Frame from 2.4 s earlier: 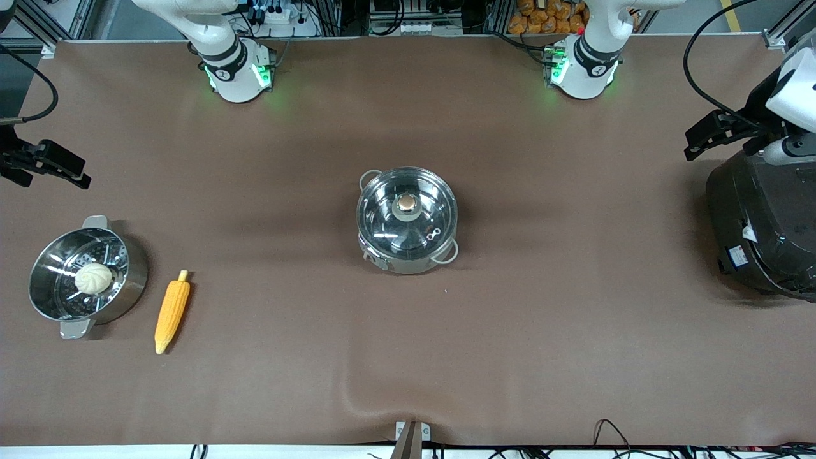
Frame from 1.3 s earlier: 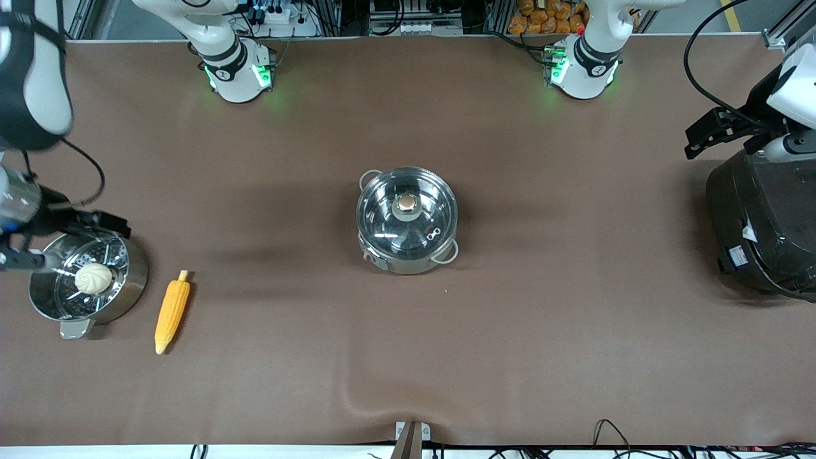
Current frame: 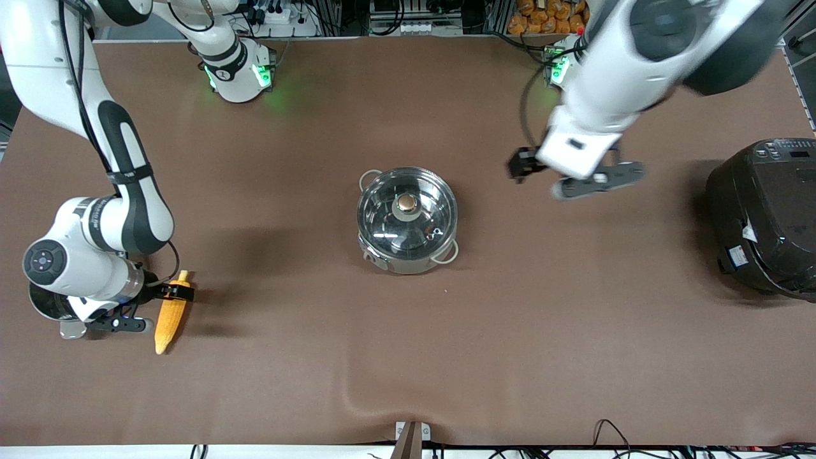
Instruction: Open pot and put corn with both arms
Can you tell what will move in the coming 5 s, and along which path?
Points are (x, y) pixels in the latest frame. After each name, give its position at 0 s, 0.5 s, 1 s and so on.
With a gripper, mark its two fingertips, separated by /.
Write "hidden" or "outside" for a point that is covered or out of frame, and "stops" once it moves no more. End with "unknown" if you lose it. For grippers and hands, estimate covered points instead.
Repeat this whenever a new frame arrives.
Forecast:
yellow corn cob: (172, 311) (172, 311) (172, 311) (172, 308) (172, 304) (196, 290) (225, 274) (253, 260) (310, 240) (378, 207) (403, 201)
glass pot lid: (407, 210) (407, 210) (407, 210) (407, 210) (407, 210) (417, 210) (430, 209) (450, 203) (574, 213) (627, 230) (605, 246)
robot's left gripper: (512, 179)/(557, 168) (413, 193)/(450, 176) (393, 209)/(427, 192) (389, 209)/(422, 193) (391, 210)/(422, 195) (395, 210)/(419, 199) (397, 211)/(415, 202) (443, 195)/(463, 185) (581, 212)/(603, 203) (630, 234)/(649, 227) (604, 246)/(620, 241)
robot's right gripper: (154, 296)/(189, 298) (152, 301)/(185, 303) (163, 306)/(187, 307) (166, 310)/(182, 309) (165, 301)/(180, 297) (211, 282)/(225, 273) (253, 256)/(264, 246) (241, 255)/(252, 245) (297, 237)/(306, 225) (367, 198)/(375, 185) (391, 207)/(398, 195)

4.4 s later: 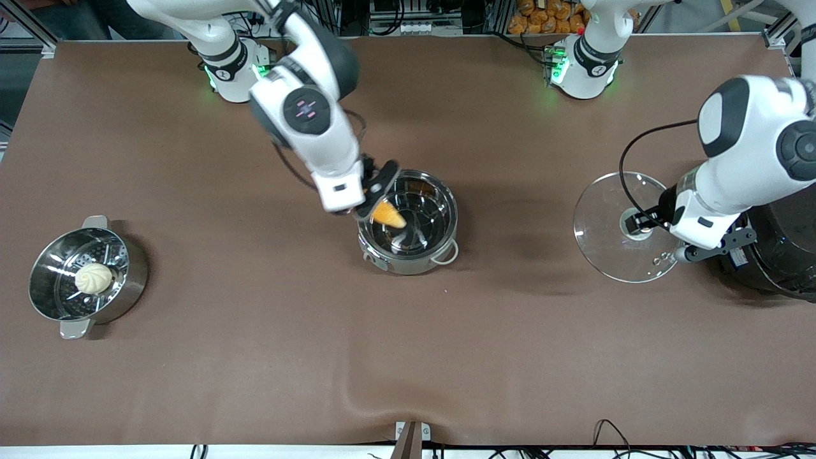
yellow corn cob: (374, 208) (400, 201) (409, 208) (405, 214) stops
glass pot lid: (631, 227) (608, 245) (595, 248) stops
robot's left gripper: (630, 229)/(650, 223) (607, 245)/(624, 240) (595, 247)/(610, 243) (590, 248)/(610, 242) (625, 247)/(661, 236) (664, 200)/(710, 189) (685, 200)/(736, 190) (679, 199)/(729, 190) (677, 199)/(727, 190) (670, 198)/(720, 189) (668, 197)/(718, 189)
robot's right gripper: (355, 205)/(364, 193) (390, 203)/(397, 191) (398, 213)/(405, 202) (395, 217)/(402, 206) (394, 226)/(410, 204) (365, 227)/(393, 200) (239, 264)/(282, 244) (114, 254)/(165, 245) (88, 227)/(140, 223) (61, 212)/(118, 210) (30, 180)/(90, 181)

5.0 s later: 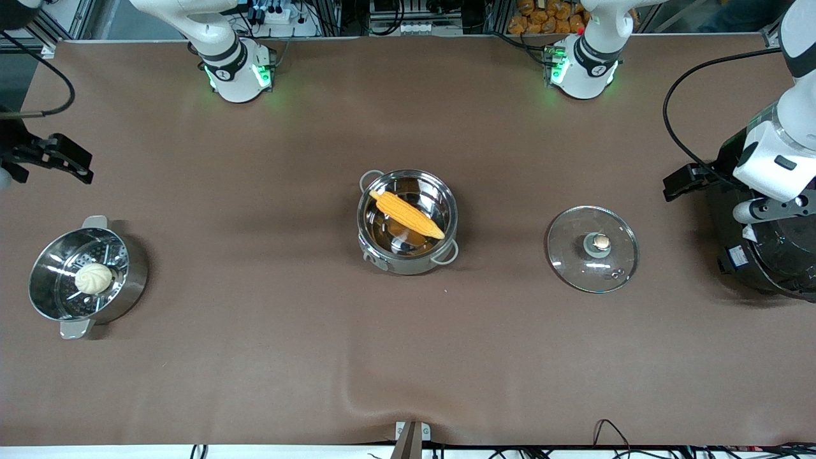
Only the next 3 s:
robot's left gripper: (668, 197)/(718, 189) (668, 197)/(718, 189) (668, 197)/(718, 189) (673, 198)/(723, 189) (678, 195)/(729, 186) (685, 190)/(738, 182) (708, 187)/(764, 183)

